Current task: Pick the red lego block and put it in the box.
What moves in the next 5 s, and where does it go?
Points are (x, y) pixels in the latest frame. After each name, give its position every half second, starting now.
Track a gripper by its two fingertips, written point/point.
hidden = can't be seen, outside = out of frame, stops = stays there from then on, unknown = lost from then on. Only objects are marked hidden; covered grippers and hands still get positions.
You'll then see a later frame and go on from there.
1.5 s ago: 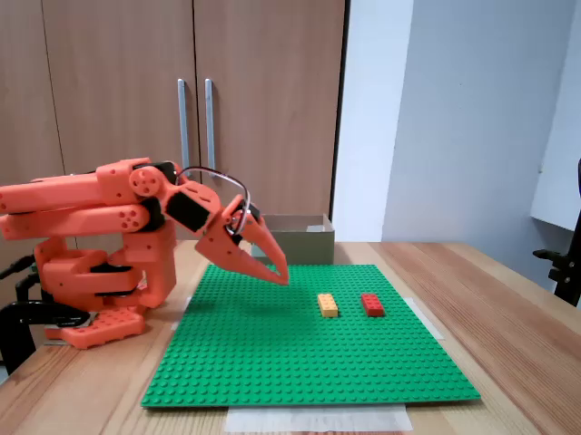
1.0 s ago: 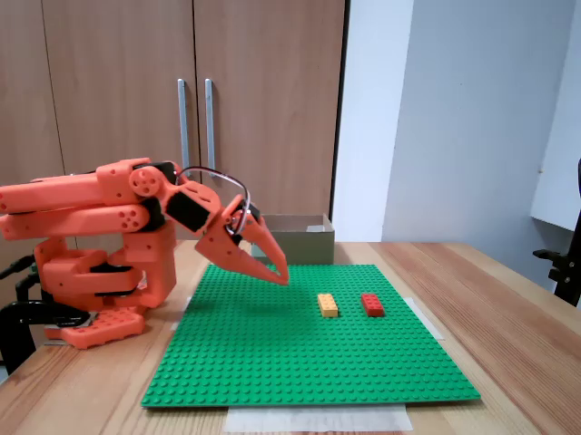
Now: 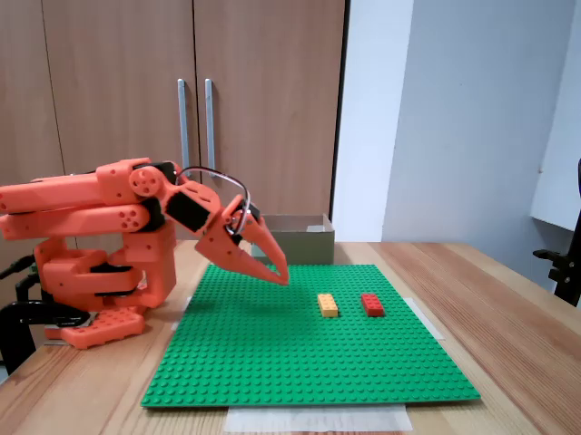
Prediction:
gripper: (282, 299)/(282, 299) (282, 299)/(282, 299) (282, 299)/(282, 299) (282, 299)/(282, 299) (282, 299)/(282, 299) (282, 299)/(282, 299) (282, 299)/(282, 299) (282, 297)/(282, 297) (282, 297)/(282, 297) (274, 278)/(274, 278) (287, 238)/(287, 238)

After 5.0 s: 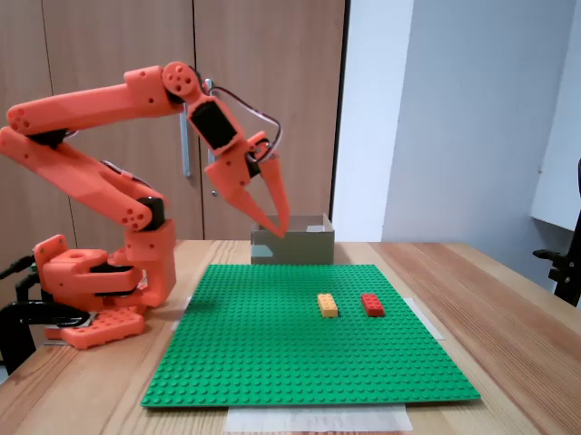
red lego block: (372, 304) (372, 304) (372, 304) (372, 304) (372, 304) (372, 304) (372, 304) (372, 304) (372, 304) (369, 304) (359, 297)
gripper: (287, 238)/(287, 238) (308, 248)/(308, 248) (319, 268)/(339, 261) (327, 283)/(364, 275) (349, 281)/(388, 274) (349, 292)/(387, 288) (349, 298)/(386, 294) (354, 309)/(389, 305) (356, 312)/(391, 309) (356, 312)/(375, 310) (352, 310)/(363, 310)

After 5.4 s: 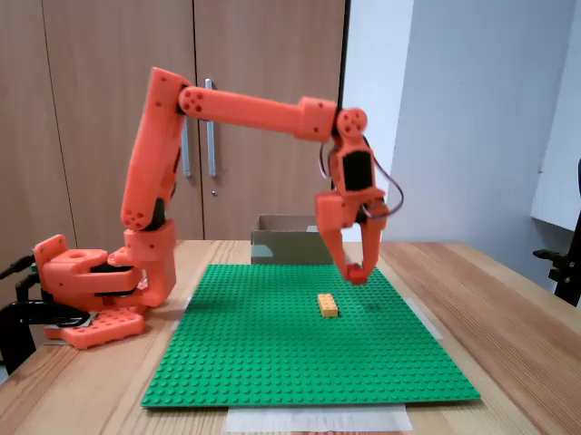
red lego block: (357, 274) (320, 180) (277, 124) (287, 149) (297, 175) hidden hidden hidden hidden hidden hidden
gripper: (351, 284)/(362, 282) (324, 196)/(335, 191) (278, 136)/(286, 128) (274, 147)/(280, 141) (297, 174)/(302, 170) (291, 220)/(296, 217) (284, 253)/(289, 250) (288, 257)/(293, 253) (289, 258)/(302, 249) (296, 231)/(311, 216) (308, 188)/(322, 168)

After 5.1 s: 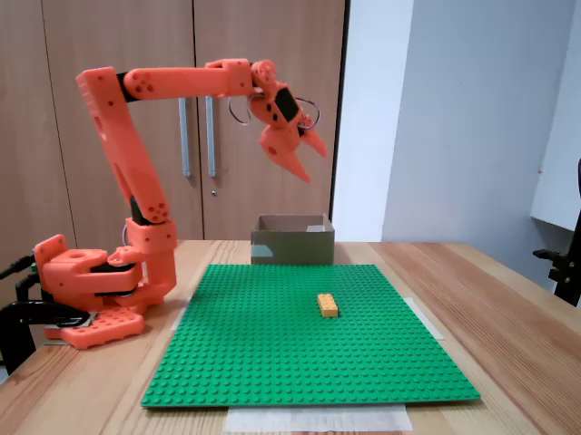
gripper: (311, 183)/(326, 162) (333, 179)/(347, 164) (351, 166)/(352, 166) (361, 145)/(361, 145) (361, 145)/(361, 145) (347, 175)/(347, 175) (321, 217)/(321, 217) (304, 245)/(304, 245) (288, 270)/(288, 270) (279, 285)/(279, 285) (272, 299)/(272, 299)

